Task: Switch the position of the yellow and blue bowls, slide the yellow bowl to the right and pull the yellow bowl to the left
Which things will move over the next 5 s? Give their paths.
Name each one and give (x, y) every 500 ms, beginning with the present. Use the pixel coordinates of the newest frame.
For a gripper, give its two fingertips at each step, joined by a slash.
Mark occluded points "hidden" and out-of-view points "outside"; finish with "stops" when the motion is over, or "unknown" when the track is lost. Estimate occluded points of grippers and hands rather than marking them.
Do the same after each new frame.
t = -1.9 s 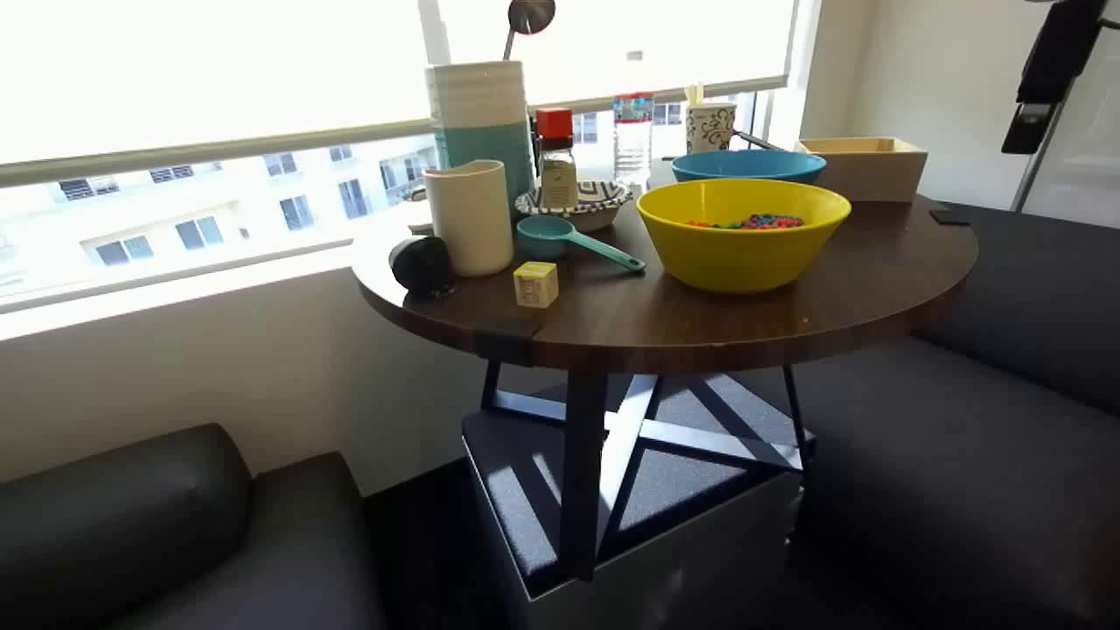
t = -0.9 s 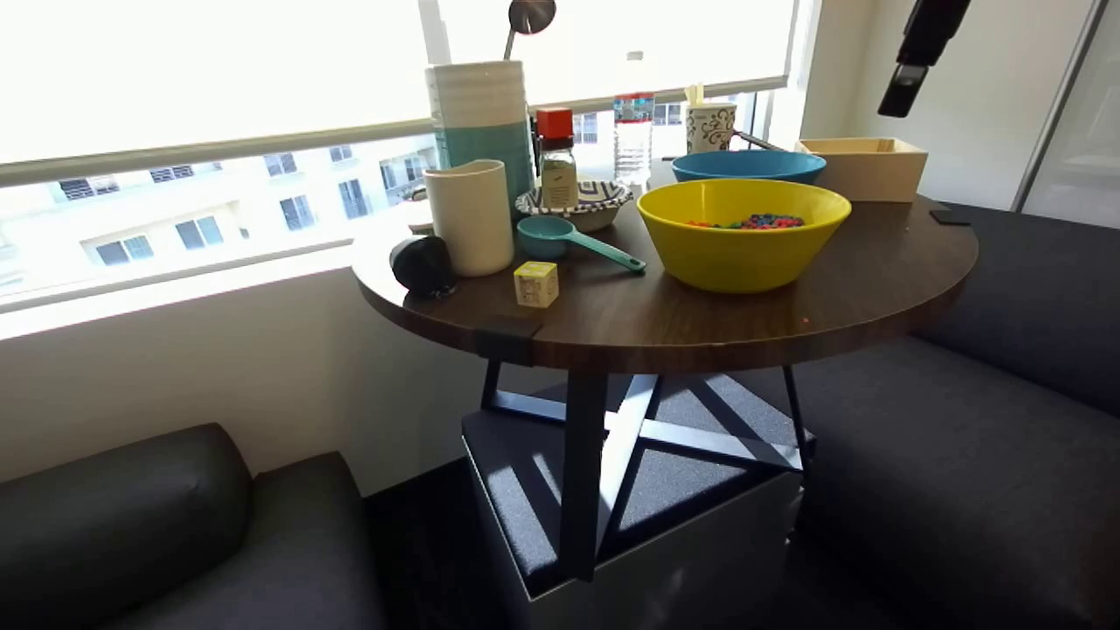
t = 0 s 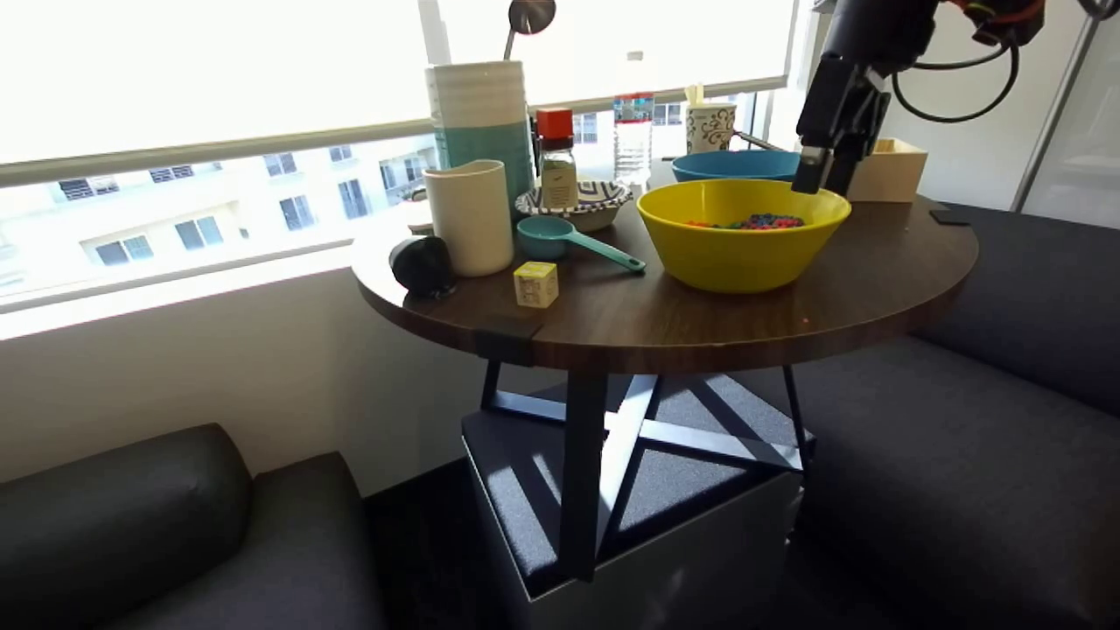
yellow bowl with colorful pieces: (744, 233) (760, 231) (830, 227) (885, 221) (911, 216) stops
gripper: (832, 198)/(805, 195) (868, 204)/(824, 211) (922, 194)/(877, 213) (954, 173)/(907, 196) (976, 156)/(926, 180) (979, 78)/(932, 115) (878, 27)/(852, 63) (788, 90)/(778, 103) (768, 129)/(763, 136) (743, 157)/(738, 167) (714, 195)/(709, 205)

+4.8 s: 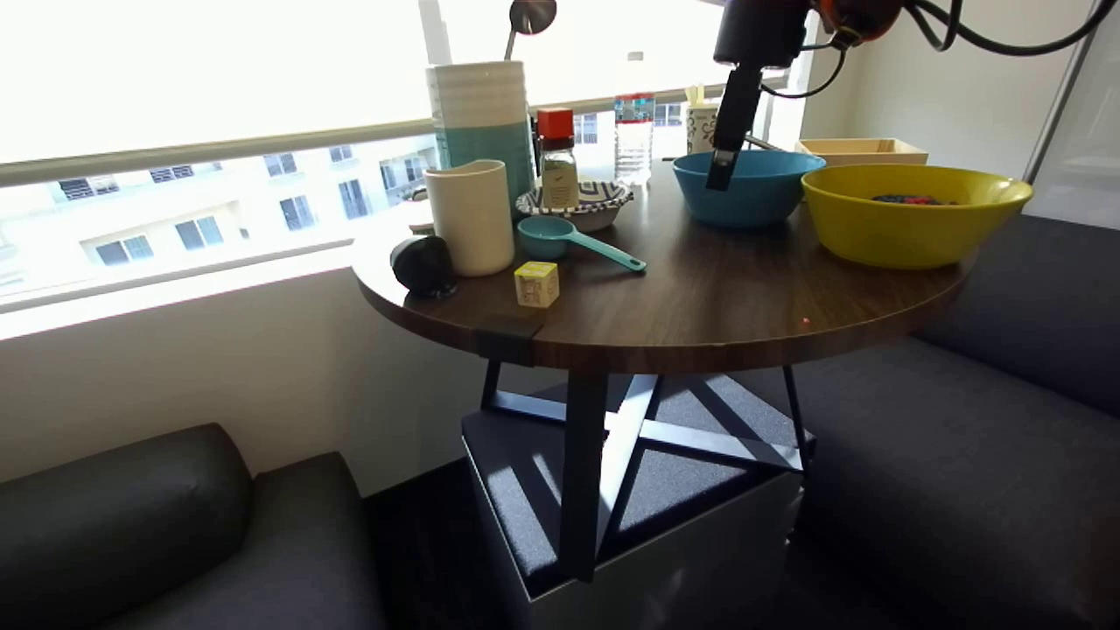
blue bowl: (747, 187) (729, 194) (718, 204) (715, 216) (723, 228) (732, 233) stops
gripper: (722, 179)/(717, 190) (713, 210)/(710, 218) (720, 226)/(719, 235) (750, 239)/(751, 252) (779, 247)/(786, 261) (797, 248)/(809, 262) (802, 169)/(798, 190) (866, 142)/(828, 153) (872, 146)/(810, 142) (867, 159)/(802, 144) (854, 176)/(789, 158)

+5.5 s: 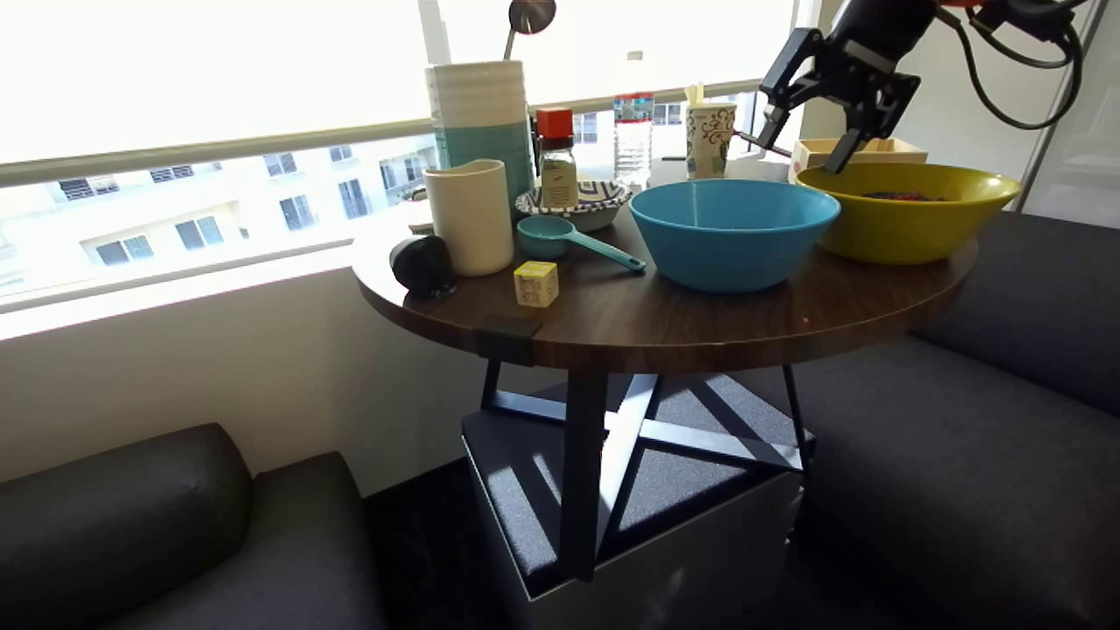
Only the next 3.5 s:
yellow bowl with colorful pieces: (907, 212) (869, 202) (828, 194) (811, 192) (794, 190) stops
gripper: (828, 172)/(766, 151) (794, 169)/(737, 147) (761, 164)/(707, 146) (728, 163)/(679, 149) (728, 158)/(684, 156) (763, 127)/(727, 146) (788, 99)/(764, 130) (805, 79)/(780, 111)

